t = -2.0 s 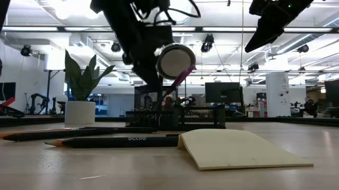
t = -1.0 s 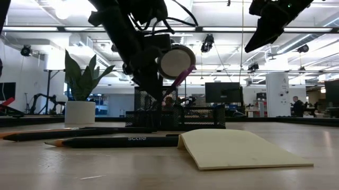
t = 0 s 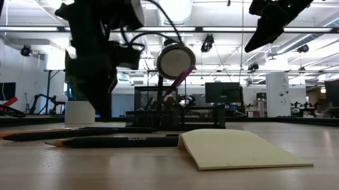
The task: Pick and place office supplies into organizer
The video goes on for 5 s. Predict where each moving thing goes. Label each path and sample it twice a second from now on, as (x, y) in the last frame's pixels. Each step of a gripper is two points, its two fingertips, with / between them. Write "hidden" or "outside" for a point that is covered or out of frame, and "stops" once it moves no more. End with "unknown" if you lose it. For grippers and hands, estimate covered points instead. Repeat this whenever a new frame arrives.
black pen: (119, 130) (119, 130) (121, 130) (135, 108) (165, 59) (162, 82) (158, 87) (161, 94) (162, 97) stops
robot's left gripper: (112, 114)/(111, 116) (112, 125)/(111, 127) (112, 130)/(112, 131) (133, 113)/(133, 113) (161, 58)/(162, 58) (160, 79)/(160, 79) (154, 85)/(156, 86) (153, 71)/(158, 71) (113, 62)/(116, 54) (103, 120)/(108, 118) (97, 139)/(98, 139)
robot's right gripper: (245, 50)/(245, 52) (245, 50)/(246, 52) (245, 50)/(246, 52) (245, 50)/(246, 52) (244, 50)/(245, 52) (244, 51)/(244, 53) (243, 50)/(244, 52) (243, 50)/(244, 52) (242, 56)/(242, 57) (241, 65)/(240, 66) (241, 65)/(240, 65)

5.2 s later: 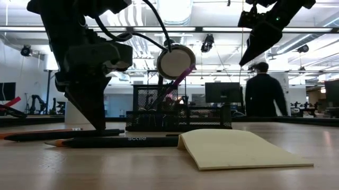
black pen: (65, 135) (68, 134) (68, 133) (68, 133) (91, 118) (158, 52) (159, 70) (159, 89) (159, 97) stops
orange pencil: (36, 134) (36, 134) (36, 134) (36, 134) (36, 134) (36, 134) (36, 134) (36, 134) (36, 134) (36, 134) (54, 116)
robot's left gripper: (92, 153)/(92, 153) (105, 107)/(105, 107) (98, 124)/(99, 125) (93, 140)/(94, 141) (120, 109)/(120, 109) (162, 40)/(162, 40) (174, 67)/(174, 67) (150, 66)/(153, 64) (76, 85)/(80, 82) (61, 120)/(66, 120) (58, 132)/(63, 133)
robot's right gripper: (241, 65)/(240, 65) (240, 65)/(240, 65) (241, 65)/(240, 66) (241, 65)/(240, 66) (241, 65)/(240, 66) (240, 65)/(239, 65) (241, 65)/(240, 66) (241, 65)/(240, 66) (239, 67)/(238, 67) (238, 73)/(237, 73) (237, 73)/(236, 73)

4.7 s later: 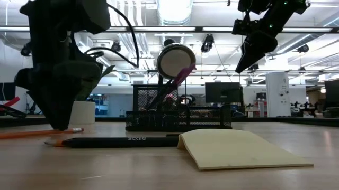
orange pencil: (36, 134) (66, 105) (96, 76) (128, 52) (160, 57) (158, 91) (157, 91) (157, 91) (157, 91) (157, 91) hidden
robot's left gripper: (60, 125)/(65, 125) (59, 133)/(62, 133) (93, 108)/(93, 108) (142, 24)/(142, 24) (171, 31)/(171, 31) (170, 60)/(171, 60) (167, 57)/(172, 54) (141, 49)/(143, 36) (106, 79)/(105, 65) (138, 83)/(137, 60) (185, 118)/(194, 107)
robot's right gripper: (237, 73)/(236, 72) (237, 73)/(236, 72) (235, 71)/(235, 71) (224, 44)/(225, 45) (225, 41)/(226, 42) (226, 45)/(227, 45) (227, 47)/(228, 47) (258, 67)/(255, 68) (286, 62)/(276, 68) (262, 100)/(253, 108) (270, 114)/(252, 121)

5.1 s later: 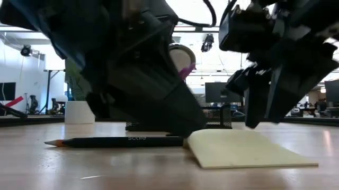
yellow sticky note pad: (243, 149) (240, 148) (241, 148) (240, 146) (233, 136) (236, 143) (236, 143) (240, 136) (242, 130) (231, 122) (226, 90)
robot's left gripper: (188, 124)/(197, 115) (190, 127)/(200, 119) (192, 124)/(202, 117) (193, 129)/(203, 124) (189, 114)/(197, 109) (164, 68)/(169, 61) (223, 81)/(233, 64) (226, 128)/(238, 116) (228, 144)/(240, 135) (228, 108)/(239, 97) (151, 71)/(154, 65)
robot's right gripper: (268, 124)/(250, 129) (264, 135)/(243, 139) (260, 137)/(241, 140) (241, 139)/(236, 139) (226, 115)/(226, 115) (226, 84)/(226, 84) (249, 100)/(241, 103) (248, 134)/(230, 135) (262, 124)/(238, 131) (233, 129)/(231, 130) (223, 78)/(223, 78)

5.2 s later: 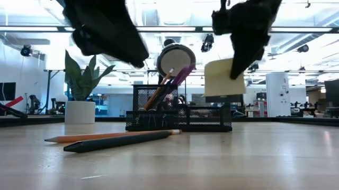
orange pencil: (157, 91) (157, 91) (155, 91) (154, 91) (154, 91) (154, 91) (154, 91) (154, 91) (153, 91) stops
yellow sticky note pad: (225, 78) (206, 91) (191, 97) (197, 107) (201, 114) (201, 116) stops
robot's left gripper: (144, 59)/(147, 51) (137, 60)/(141, 51) (140, 55)/(145, 45) (139, 57)/(144, 47) (139, 57)/(144, 47) (109, 87)/(113, 83) (60, 101)/(60, 95) (38, 112)/(39, 111) (43, 114)/(43, 113) (41, 130)/(41, 130) (55, 121)/(55, 121)
robot's right gripper: (233, 79)/(233, 79) (217, 101)/(217, 101) (198, 99)/(198, 99) (202, 110)/(202, 110) (204, 103)/(205, 104) (226, 88)/(214, 84) (245, 69)/(235, 72) (221, 98)/(208, 95) (184, 105)/(173, 101) (180, 107)/(179, 106) (187, 111)/(187, 111)

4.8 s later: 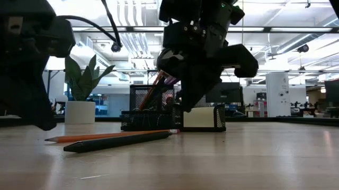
orange pencil: (112, 136) (112, 136) (112, 132) (111, 128) (111, 126) (112, 126) (113, 126) (118, 128) (136, 96) (165, 64) (171, 82)
robot's left gripper: (51, 123)/(51, 123) (54, 125)/(54, 125) (49, 121)/(49, 121) (55, 124)/(55, 124) (55, 137)/(55, 137) (52, 141)/(52, 141) (51, 142)/(52, 142) (53, 142)/(53, 142) (84, 92)/(84, 92) (102, 48)/(102, 48) (101, 43)/(101, 43)
robot's right gripper: (185, 110)/(185, 110) (186, 111)/(186, 111) (183, 110)/(183, 110) (180, 109)/(180, 109) (179, 109)/(179, 108) (167, 96)/(164, 95) (168, 118)/(160, 114) (167, 118)/(165, 117) (174, 89)/(172, 88) (193, 53)/(192, 52) (200, 57)/(199, 56)

